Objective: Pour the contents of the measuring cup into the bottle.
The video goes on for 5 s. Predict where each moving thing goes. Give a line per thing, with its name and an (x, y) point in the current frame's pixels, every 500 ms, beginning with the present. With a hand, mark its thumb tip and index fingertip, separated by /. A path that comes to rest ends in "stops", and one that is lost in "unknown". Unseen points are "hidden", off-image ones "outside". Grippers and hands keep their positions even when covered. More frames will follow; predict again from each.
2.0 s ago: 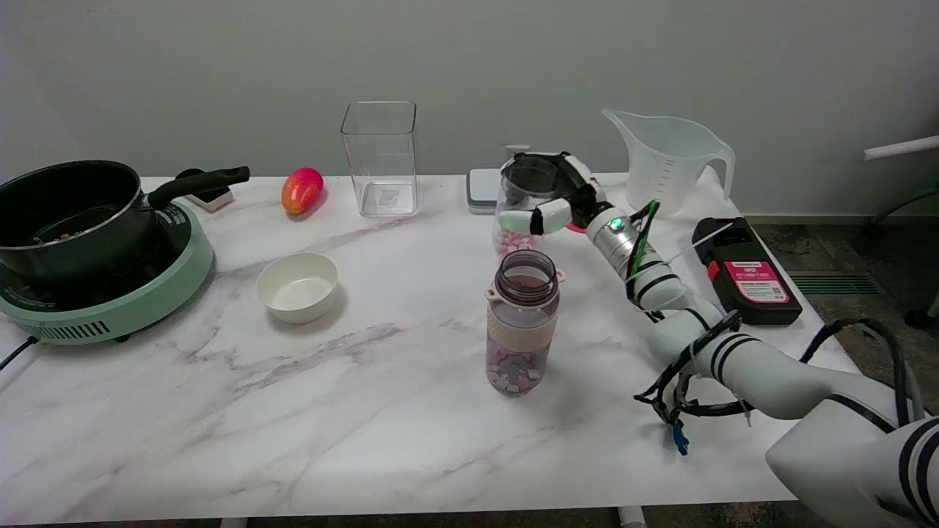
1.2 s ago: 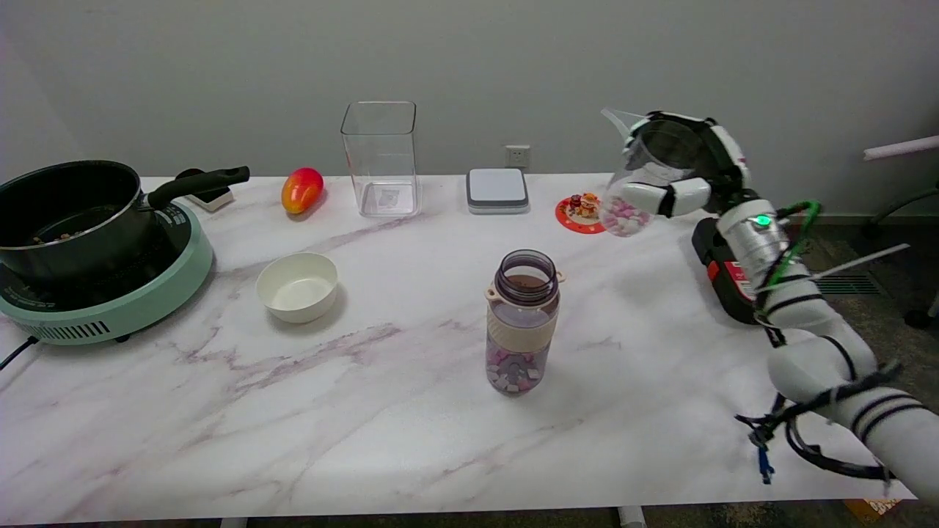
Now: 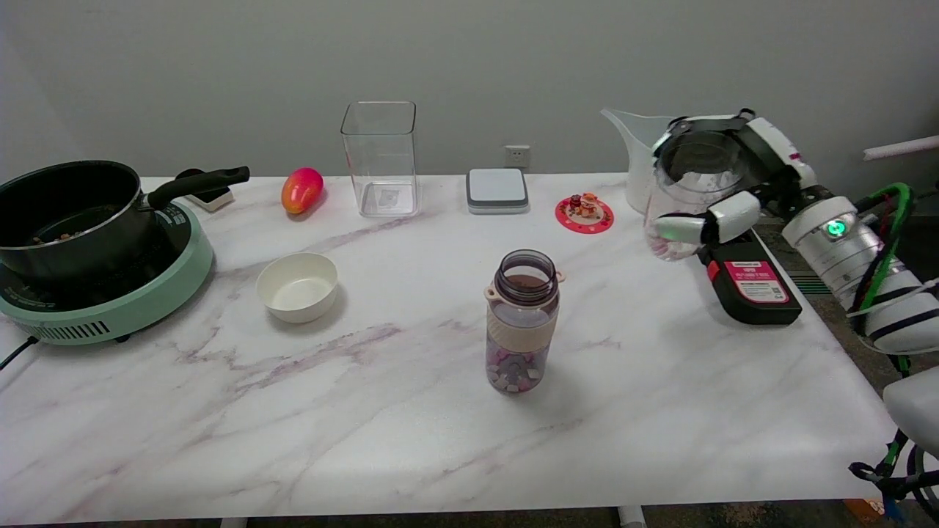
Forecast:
clear plastic measuring cup: (691, 195) (665, 199) (640, 204) (620, 205) (605, 204) (596, 205) (596, 208) (597, 206) (592, 201) (586, 202) (581, 197)
white five-fingered robot hand: (656, 226)/(656, 153) (636, 242)/(629, 161) (615, 258)/(602, 170) (599, 262)/(580, 175) (584, 259)/(560, 179) (575, 257)/(548, 184) (575, 259)/(546, 190) (579, 257)/(549, 188) (574, 251)/(541, 183) (567, 253)/(531, 186) (564, 249)/(524, 184)

